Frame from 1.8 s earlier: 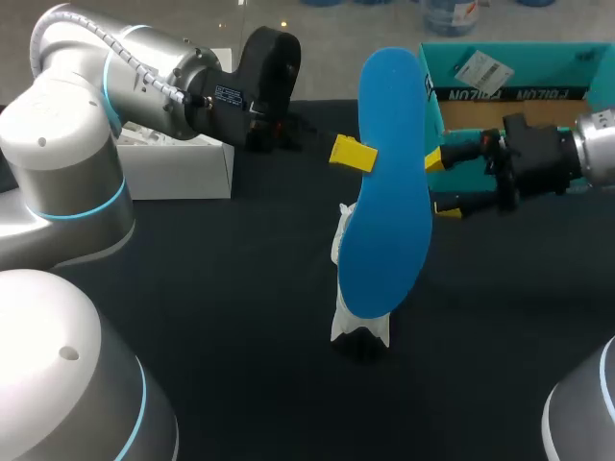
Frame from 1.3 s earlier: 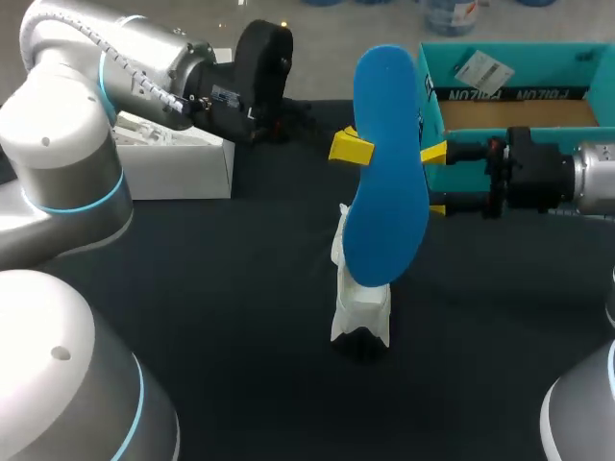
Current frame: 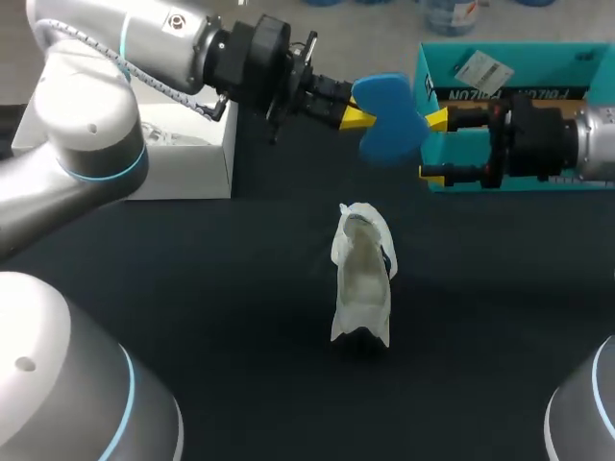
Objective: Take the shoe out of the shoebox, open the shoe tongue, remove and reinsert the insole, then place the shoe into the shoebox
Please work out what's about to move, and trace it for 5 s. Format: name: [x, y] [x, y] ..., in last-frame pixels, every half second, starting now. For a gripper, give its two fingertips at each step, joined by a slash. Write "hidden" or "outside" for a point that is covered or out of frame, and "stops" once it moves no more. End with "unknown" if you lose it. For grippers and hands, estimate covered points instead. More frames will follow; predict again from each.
blue and black insole: [390, 119] [387, 127] [390, 136] [393, 143] [395, 151] [395, 159] [384, 165] [373, 169] [371, 170] [371, 171] [375, 168]
robot's left gripper: [375, 116]/[375, 119] [372, 129]/[371, 132] [374, 141]/[373, 142] [386, 139]/[385, 141] [393, 144]/[388, 155] [379, 101]/[346, 147] [379, 86]/[331, 122] [390, 72]/[333, 92] [391, 76]/[328, 92] [394, 75]/[331, 89] [399, 72]/[340, 96]
robot's right gripper: [419, 128]/[420, 170] [429, 120]/[426, 167] [427, 102]/[423, 152] [414, 114]/[413, 138] [411, 129]/[411, 131] [406, 148]/[406, 150] [393, 159]/[393, 161] [382, 158]/[382, 160] stops

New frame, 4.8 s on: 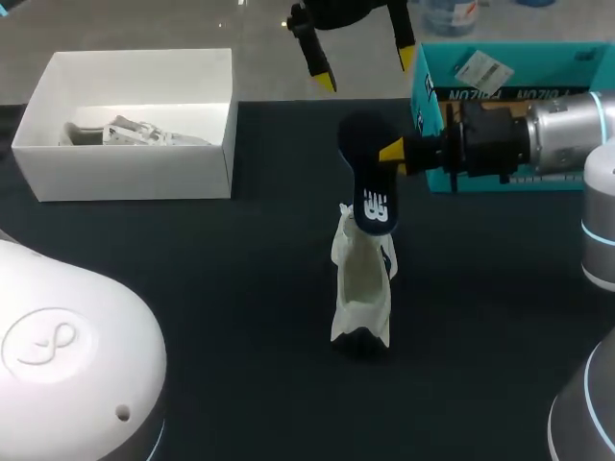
blue and black insole: [370, 171] [387, 159] [396, 150] [394, 145] [388, 141] [384, 143] [380, 150] [375, 158] [371, 166] [372, 170] [367, 173]
robot's left gripper: [401, 69]/[338, 89] [386, 73]/[334, 107] [379, 78]/[341, 119] [378, 97]/[361, 130] [384, 117]/[379, 135] [388, 124]/[385, 137] [381, 129]/[380, 132] [378, 137]/[378, 141] [366, 151]/[365, 155] [366, 154]/[365, 158] [362, 158]/[361, 162]
robot's right gripper: [380, 159]/[380, 161] [398, 147]/[399, 149] [407, 140]/[407, 143] [408, 132]/[408, 135] [398, 129]/[398, 132] [393, 130]/[393, 133] [394, 130]/[393, 132] [405, 138]/[404, 166] [433, 160]/[436, 208] [430, 188]/[441, 233] [469, 197]/[493, 235]

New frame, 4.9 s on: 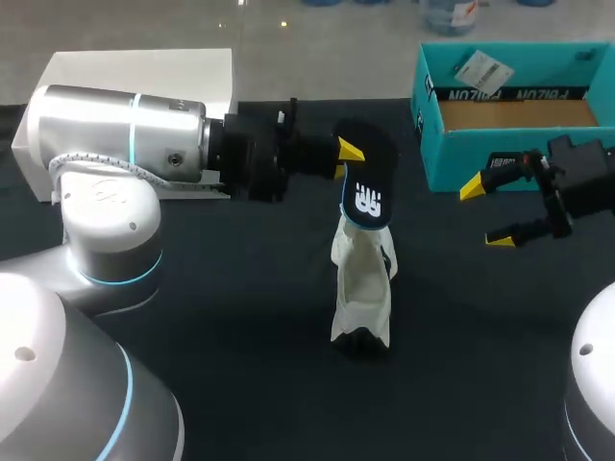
blue and black insole: [367, 173] [364, 173] [366, 179] [368, 184] [363, 222] [349, 264] [360, 273] [371, 281] [353, 275] [359, 282] [366, 285]
robot's left gripper: [362, 158]/[361, 162] [360, 157]/[359, 161] [365, 165]/[364, 169] [361, 169]/[361, 173] [357, 213]/[356, 217] [342, 257]/[341, 261] [350, 280]/[349, 284] [360, 274]/[359, 278] [344, 266]/[343, 270] [349, 274]/[348, 278] [358, 276]/[357, 280]
robot's right gripper: [462, 199]/[485, 238] [490, 190]/[511, 228] stops

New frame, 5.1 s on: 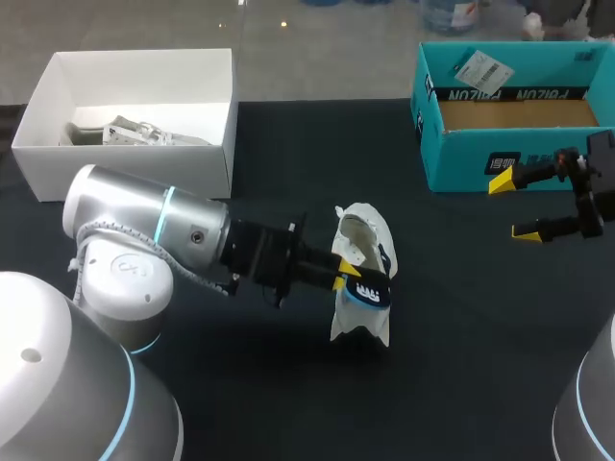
robot's left gripper: [359, 277]/[357, 281] [368, 276]/[367, 280] [362, 285]/[361, 289] [363, 287]/[363, 291] [367, 289]/[366, 293] [370, 280]/[370, 284] [371, 279]/[369, 286] [370, 277]/[366, 294] [362, 288]/[361, 291] [371, 281]/[370, 285] [368, 287]/[367, 291]

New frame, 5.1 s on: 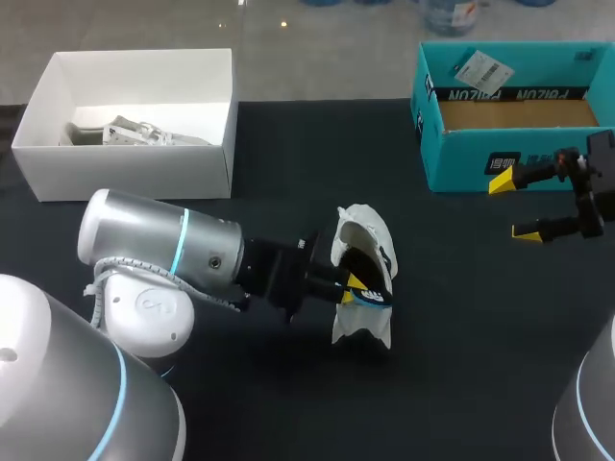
blue and black insole: [364, 275] [366, 270] [367, 267] stops
robot's left gripper: [365, 290]/[364, 294] [366, 283]/[365, 287] [376, 272]/[371, 291] [368, 275]/[363, 292] [363, 284]/[362, 286] [375, 269]/[371, 282] [362, 287]/[361, 288] [365, 286]/[364, 287] [369, 281]/[365, 292] [362, 285]/[361, 287] [368, 287]/[363, 298]

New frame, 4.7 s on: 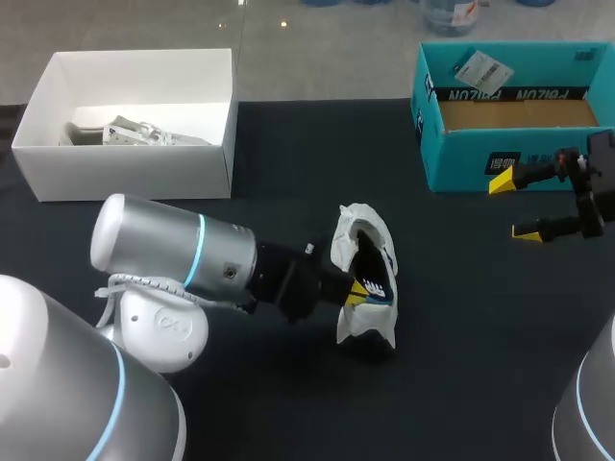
robot's left gripper: [366, 294]/[365, 295] [368, 275]/[358, 300] [369, 270]/[359, 287] [361, 257]/[360, 257] [366, 255]/[365, 256] [368, 283]/[367, 283] [365, 302]/[364, 303] [368, 299]/[368, 299] [369, 304]/[369, 304] [378, 274]/[378, 274] [368, 257]/[367, 257]

